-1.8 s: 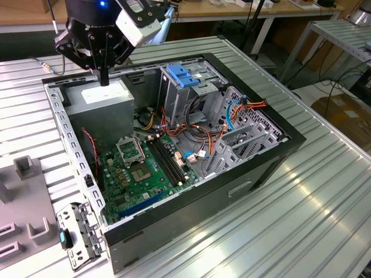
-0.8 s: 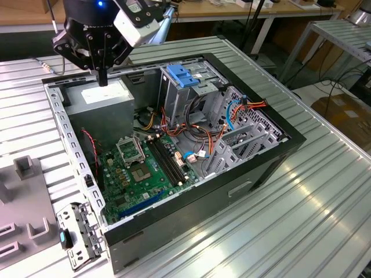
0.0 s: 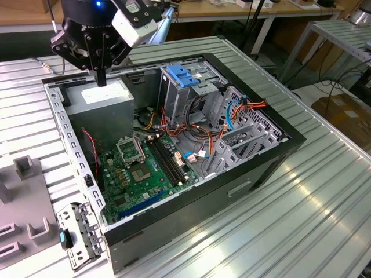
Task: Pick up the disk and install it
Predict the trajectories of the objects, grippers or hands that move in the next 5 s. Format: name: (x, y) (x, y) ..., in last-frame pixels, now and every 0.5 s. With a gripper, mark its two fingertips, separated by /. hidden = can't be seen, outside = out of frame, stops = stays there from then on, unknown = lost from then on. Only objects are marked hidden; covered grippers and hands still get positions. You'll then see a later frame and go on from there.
gripper: (102, 86)/(102, 86) (101, 86)/(101, 86) (100, 86)/(100, 86) (99, 86)/(99, 86) (87, 89)/(87, 89) (71, 92)/(71, 92) (54, 95)/(54, 95) (37, 99)/(36, 99) (17, 103)/(16, 103) outside outside

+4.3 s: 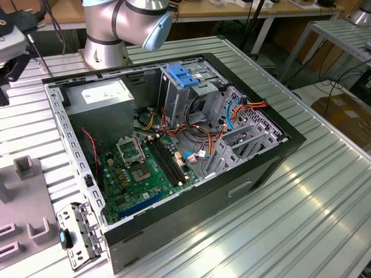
gripper: (5, 106)/(4, 106) outside outside outside outside outside outside outside stops

